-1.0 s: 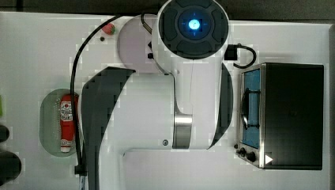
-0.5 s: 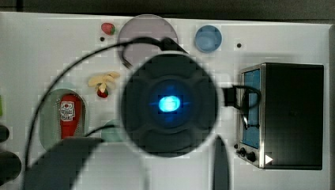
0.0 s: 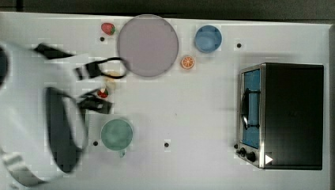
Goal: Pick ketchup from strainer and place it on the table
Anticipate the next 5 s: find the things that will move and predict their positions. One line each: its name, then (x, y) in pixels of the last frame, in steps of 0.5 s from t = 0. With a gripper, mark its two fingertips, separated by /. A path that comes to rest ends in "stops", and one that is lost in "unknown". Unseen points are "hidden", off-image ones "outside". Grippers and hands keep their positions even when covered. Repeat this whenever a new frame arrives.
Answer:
red ketchup bottle: hidden (69, 121) (69, 121) (69, 121) (67, 120) (57, 115) (46, 109) (48, 105) (113, 73) hidden (191, 79)
gripper: (104, 104)/(71, 92) (52, 128)/(22, 128) (54, 124)/(27, 125) (75, 123)/(52, 124) (78, 125)/(58, 125) (74, 123)/(59, 123) (56, 119)/(38, 116) (53, 114)/(33, 110) (119, 82)/(101, 75) (196, 79)/(180, 70) (196, 95)/(180, 87)

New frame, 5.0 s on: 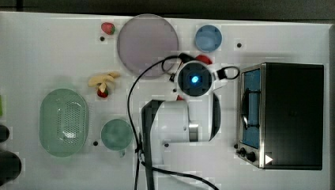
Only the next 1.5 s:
red ketchup bottle: (192, 79) (189, 81) (186, 83) (184, 84)
gripper: (198, 92)/(182, 84) (181, 114)/(166, 109) (184, 115)/(164, 107) (194, 94)/(172, 80)

